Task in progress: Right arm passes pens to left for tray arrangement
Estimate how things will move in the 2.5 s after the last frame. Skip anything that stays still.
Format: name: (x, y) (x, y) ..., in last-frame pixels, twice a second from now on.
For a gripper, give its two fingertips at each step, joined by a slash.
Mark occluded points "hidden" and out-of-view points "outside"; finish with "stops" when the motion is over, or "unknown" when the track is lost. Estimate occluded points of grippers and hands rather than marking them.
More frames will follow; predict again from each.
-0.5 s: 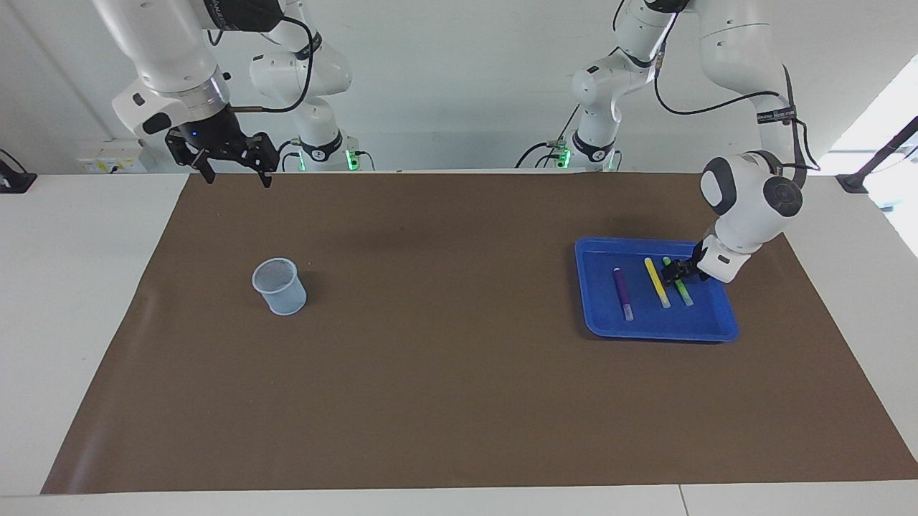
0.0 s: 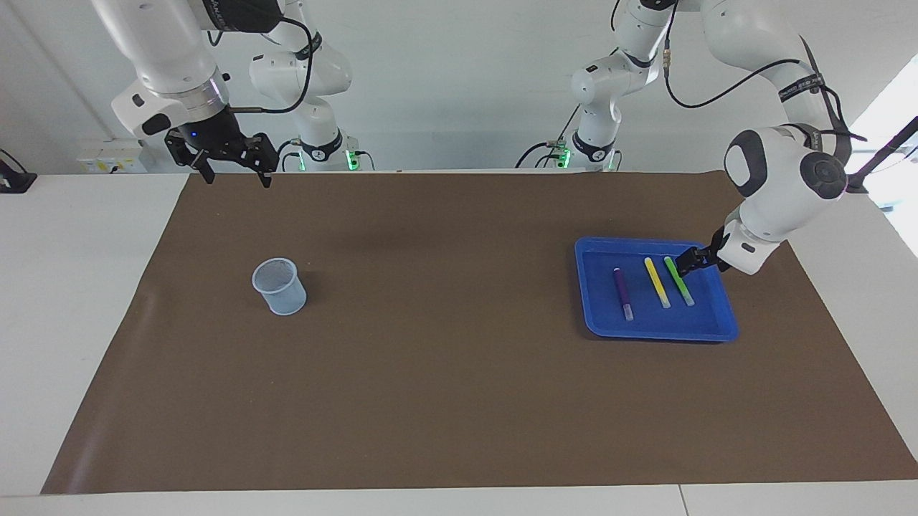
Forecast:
robot's left gripper: (683, 274)/(721, 268) (670, 227)/(711, 218) (661, 198)/(701, 190) (667, 179)/(711, 173) (658, 187)/(702, 181) (663, 180)/(707, 174)

